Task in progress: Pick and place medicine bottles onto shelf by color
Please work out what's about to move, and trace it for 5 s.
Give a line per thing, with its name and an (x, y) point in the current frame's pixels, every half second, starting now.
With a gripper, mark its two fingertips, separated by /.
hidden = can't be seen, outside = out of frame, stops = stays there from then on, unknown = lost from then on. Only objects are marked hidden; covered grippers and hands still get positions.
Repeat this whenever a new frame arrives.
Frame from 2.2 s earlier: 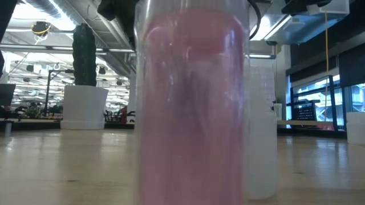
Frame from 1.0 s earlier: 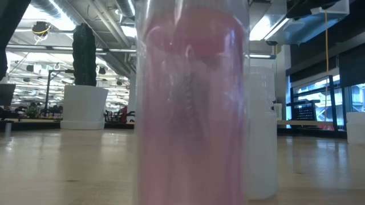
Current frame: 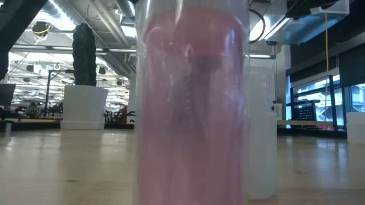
left gripper: (188, 100)/(211, 97) (192, 109)/(210, 106) (195, 112)/(209, 110) (194, 107)/(207, 105) (189, 87)/(202, 85) (182, 64)/(195, 62) (175, 42)/(188, 40) (173, 37)/(185, 35) stops
right gripper: outside outside outside outside outside outside outside outside outside (216, 93)/(239, 97) (213, 104)/(236, 108)

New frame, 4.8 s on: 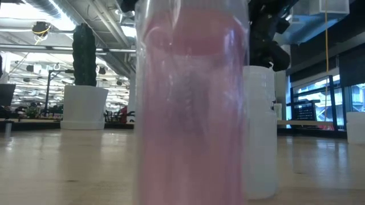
right gripper: (214, 101)/(237, 105) (211, 108)/(234, 112) (211, 109)/(234, 113) (213, 112)/(232, 115) (214, 115)/(231, 117) (216, 114)/(230, 116) (218, 102)/(231, 104) (219, 91)/(232, 93) (224, 98)/(237, 100) (230, 109)/(242, 111) (232, 116)/(245, 117)

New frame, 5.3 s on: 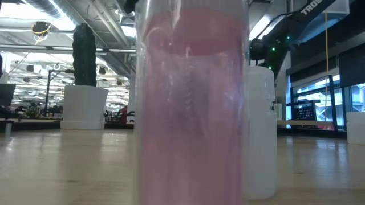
left gripper: (170, 37)/(182, 35) (170, 37)/(182, 35) (170, 37)/(182, 35) (170, 37)/(182, 35) (170, 37)/(182, 35) (170, 38)/(182, 36) (169, 38)/(182, 37) (164, 46)/(177, 44) (154, 66)/(167, 64) (152, 83)/(164, 81) (151, 97)/(163, 95)
right gripper: (234, 118)/(246, 120) (235, 120)/(248, 122) (235, 121)/(248, 122) (234, 121)/(249, 122) (231, 121)/(251, 122) (229, 114)/(251, 116) (228, 104)/(250, 106) (225, 81)/(246, 84) (220, 48)/(240, 53) outside outside

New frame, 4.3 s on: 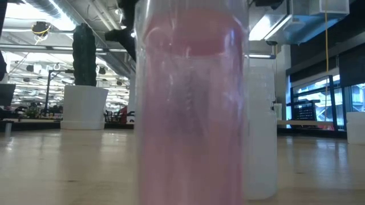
left gripper: (152, 79)/(165, 76) (151, 93)/(164, 91) (150, 107)/(162, 105) (149, 113)/(162, 111) (149, 116)/(162, 114) (149, 118)/(162, 116) (149, 119)/(162, 118) (149, 122)/(163, 120) (147, 121)/(165, 120) (146, 120)/(167, 118) (149, 110)/(170, 108)

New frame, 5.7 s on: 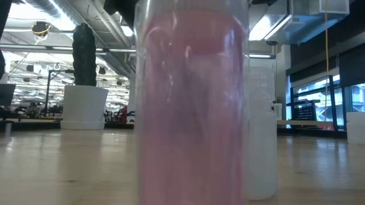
left gripper: (160, 71)/(181, 68) (163, 68)/(184, 65) (164, 71)/(185, 68) (165, 81)/(185, 78) (165, 94)/(185, 91) (168, 94)/(183, 92) (167, 88)/(180, 86) (165, 78)/(178, 76) (163, 68)/(176, 66) (157, 71)/(170, 69) (151, 68)/(164, 66)

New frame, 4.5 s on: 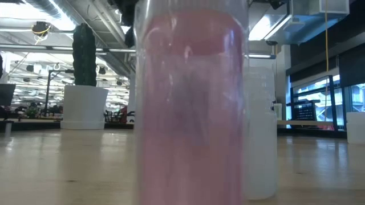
left gripper: (157, 71)/(170, 69) (151, 68)/(164, 66) (150, 63)/(163, 60) (150, 51)/(164, 48) (151, 43)/(164, 40) stops
right gripper: outside outside (208, 26)/(228, 31) (203, 34)/(225, 39) (196, 48)/(220, 52) (188, 70)/(214, 74) (181, 91)/(208, 95) (177, 105)/(204, 109) (174, 114)/(201, 117) (176, 116)/(198, 119) (178, 118)/(195, 121)

